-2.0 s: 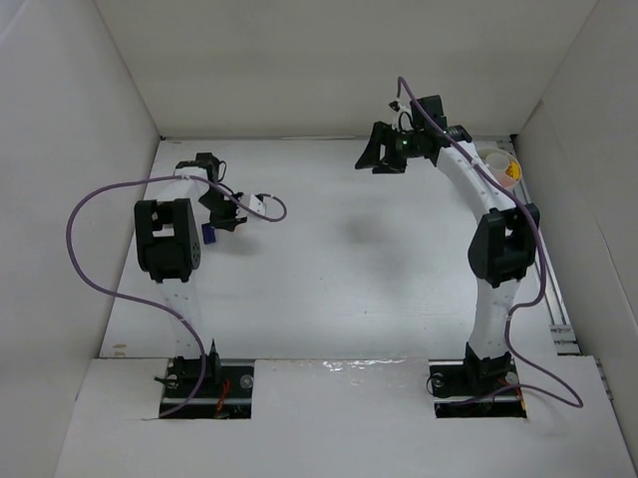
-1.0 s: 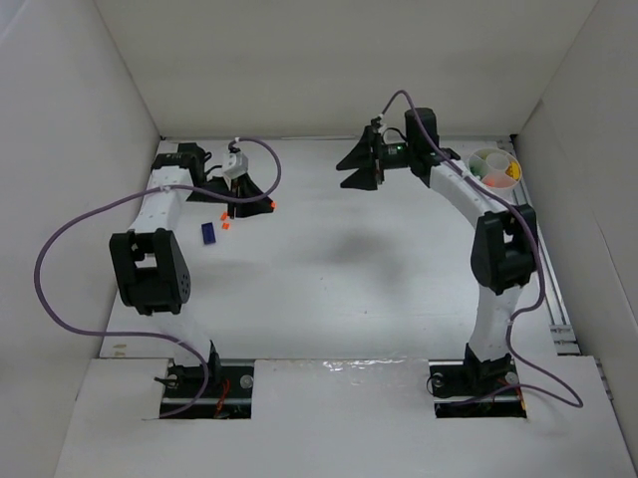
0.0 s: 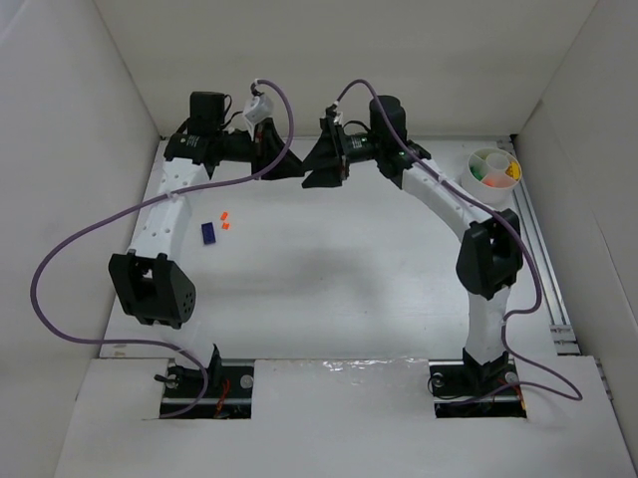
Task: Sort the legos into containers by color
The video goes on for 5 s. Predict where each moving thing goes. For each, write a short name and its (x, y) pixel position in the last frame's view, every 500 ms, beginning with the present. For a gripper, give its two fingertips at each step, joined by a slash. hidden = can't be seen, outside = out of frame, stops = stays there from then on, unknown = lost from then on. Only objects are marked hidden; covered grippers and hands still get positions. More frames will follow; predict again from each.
small orange lego: hidden (304, 168) (303, 174) (302, 179) (302, 180) (329, 172) (382, 160) hidden (493, 173) (494, 178) (495, 180)
robot's left gripper: (305, 167)/(305, 171) (305, 167)/(305, 171) (304, 171)/(304, 176) (304, 173)/(304, 178) (304, 170)/(303, 181) (292, 168)/(302, 193) (235, 149)/(271, 168) (247, 159)/(280, 178) (252, 156)/(284, 170) (247, 161)/(279, 172) (247, 162)/(279, 173)
robot's right gripper: (299, 169)/(301, 184) (306, 164)/(305, 181) (300, 169)/(298, 184) (298, 174)/(297, 182) (299, 176)/(299, 180) (328, 166)/(327, 169) (397, 156)/(399, 159) (495, 159)/(498, 161) (492, 169)/(496, 171) (493, 176)/(496, 178) (497, 179)/(500, 181)

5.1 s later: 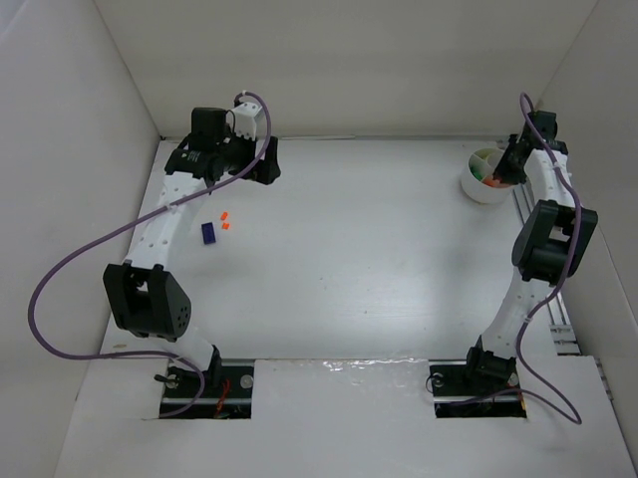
small orange lego: (224, 215) (224, 215) (224, 215) (224, 215) (224, 215) (224, 215) (224, 215) (224, 215) (242, 205) (269, 185) (281, 195)
robot's left gripper: (247, 161)/(279, 172) (246, 161)/(279, 171) (224, 166)/(256, 168) (217, 196)/(246, 196) (222, 204)/(238, 204) (218, 211)/(233, 210) (220, 219)/(230, 219) (223, 217)/(227, 216) (240, 216)/(243, 216) (270, 187)/(271, 188) (282, 199)/(283, 201)
robot's right gripper: (498, 179)/(501, 180) (496, 176)/(506, 180) (452, 143)/(462, 147) (396, 144)/(406, 146) (394, 152)/(404, 154) (392, 155)/(403, 157) (392, 153)/(403, 156) (392, 154)/(403, 157) (382, 167)/(391, 171) (326, 187)/(332, 192) (301, 183)/(309, 189)

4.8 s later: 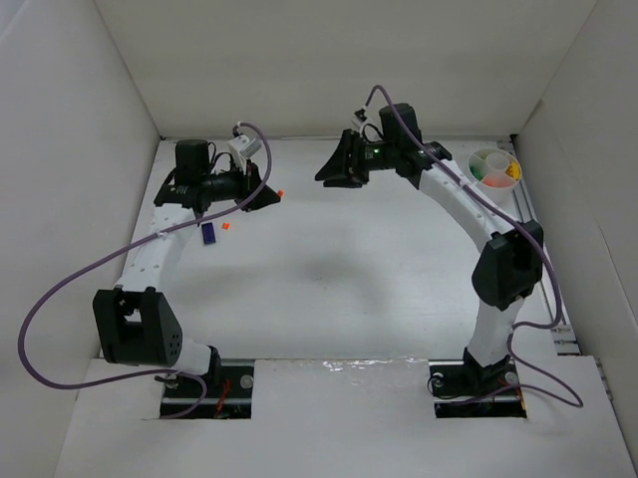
small orange lego: (279, 194) (285, 197) (285, 197) (286, 198) (287, 200) (326, 182) (412, 151) (477, 159) (489, 172) (495, 177) (493, 181)
robot's left gripper: (279, 195)/(280, 197) (284, 199)/(285, 201) (284, 198)/(286, 200) (285, 199)/(286, 200) (285, 200)/(286, 202) (277, 191)/(291, 206) (272, 181)/(290, 196) (267, 168)/(291, 182) stops
robot's right gripper: (315, 178)/(323, 184) (293, 190)/(304, 197) (284, 191)/(295, 198) (281, 194)/(289, 198) (283, 198)/(284, 198) (288, 199)/(289, 199) (424, 143)/(425, 144) (489, 156)/(490, 157) (492, 175)/(493, 175) (501, 174)/(502, 174) (499, 174)/(506, 178)

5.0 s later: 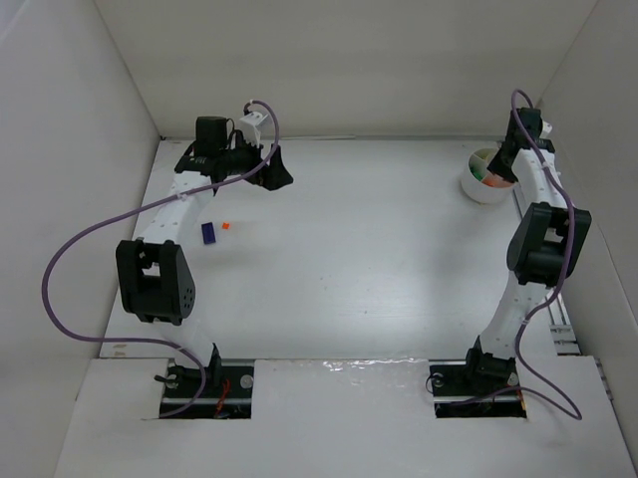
small orange lego: (225, 226) (225, 226) hidden (225, 226) hidden (225, 226) (226, 226) (229, 228) hidden (283, 206) (283, 204)
robot's left gripper: (269, 167)/(293, 179) (251, 197)/(266, 210) (226, 216)/(243, 223) (222, 221)/(239, 225) (220, 225)/(236, 229) (219, 223)/(235, 226) (222, 224)/(232, 226) (227, 224)/(231, 224) (261, 196)/(264, 197) (282, 201)/(282, 200) (284, 198)/(284, 198)
robot's right gripper: (499, 174)/(506, 178) (472, 150)/(478, 154) (424, 155)/(430, 157) (423, 156)/(429, 158) (423, 155)/(429, 158) (422, 156)/(429, 159) (422, 156)/(429, 159) (420, 157)/(427, 160) (387, 182)/(392, 185) (353, 192)/(357, 189) (318, 205)/(322, 200)

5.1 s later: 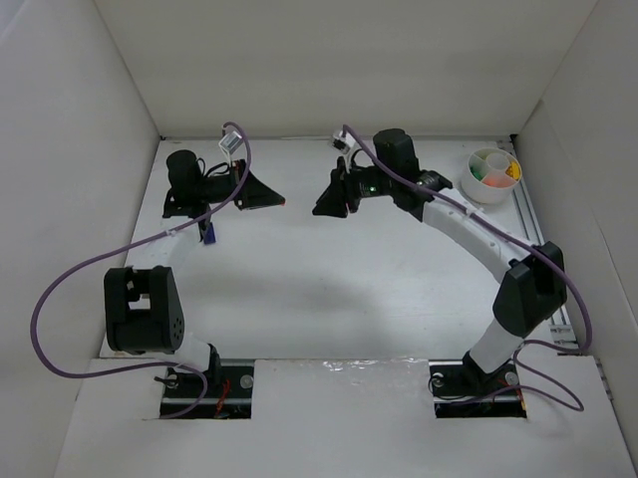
robot's right gripper: (312, 211)/(316, 204) (299, 214)/(302, 201) (288, 217)/(291, 201) (284, 220)/(287, 206) (284, 218)/(286, 205) (284, 217)/(287, 204) (285, 212)/(288, 200) (284, 214)/(289, 197) (283, 217)/(287, 200) (283, 218)/(288, 203) (285, 215)/(287, 208)

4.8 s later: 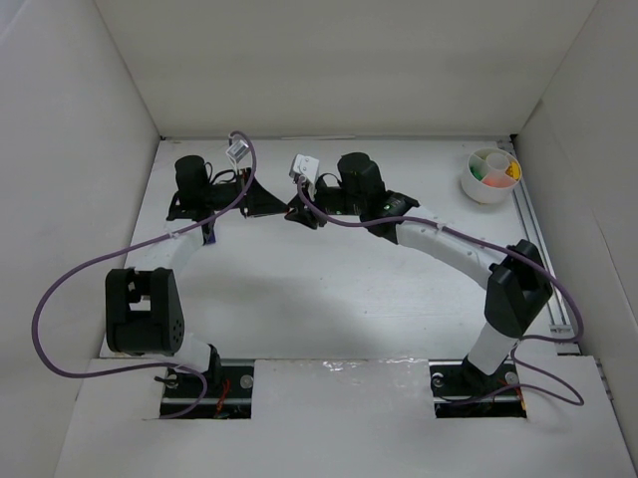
small orange lego: (288, 211) (288, 211) (288, 211) (308, 206) (388, 186) hidden (491, 179) (494, 180) (496, 180) (496, 182) hidden
robot's left gripper: (289, 207)/(289, 207) (289, 207)/(289, 206) (289, 206)/(289, 205) (281, 208)/(287, 203) (243, 172)/(267, 169) (238, 168)/(266, 165) (237, 169)/(265, 166) (237, 170)/(266, 166) (238, 172)/(266, 168) (229, 178)/(258, 172) (193, 222)/(227, 214)
robot's right gripper: (284, 216)/(287, 207) (284, 216)/(287, 207) (285, 213)/(287, 208) (291, 214)/(293, 210) (415, 187)/(419, 185) (481, 179)/(485, 180) (495, 174)/(499, 175) (498, 174)/(502, 174) (499, 173)/(506, 175) (493, 173)/(503, 175) (436, 152)/(455, 154)

